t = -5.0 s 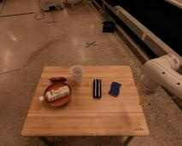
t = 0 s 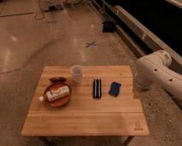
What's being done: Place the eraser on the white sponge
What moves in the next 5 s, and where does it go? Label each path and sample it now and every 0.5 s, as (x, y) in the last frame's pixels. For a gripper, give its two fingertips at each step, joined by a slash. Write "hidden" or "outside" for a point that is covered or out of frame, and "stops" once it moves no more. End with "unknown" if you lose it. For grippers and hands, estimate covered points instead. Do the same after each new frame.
robot's right gripper: (133, 100)/(130, 89) (126, 98)/(124, 87) (130, 97)/(127, 86) (128, 97)/(125, 86) (127, 97)/(125, 86) (128, 97)/(125, 86) (127, 98)/(125, 87) (123, 95)/(120, 84) (119, 94)/(116, 84) (115, 94)/(113, 84) (113, 95)/(112, 85)

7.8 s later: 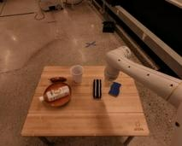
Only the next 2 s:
robot's right gripper: (104, 87)/(104, 78) (101, 88)/(100, 79) (103, 89)/(96, 74) (102, 87)/(90, 75) (103, 88)/(89, 79)

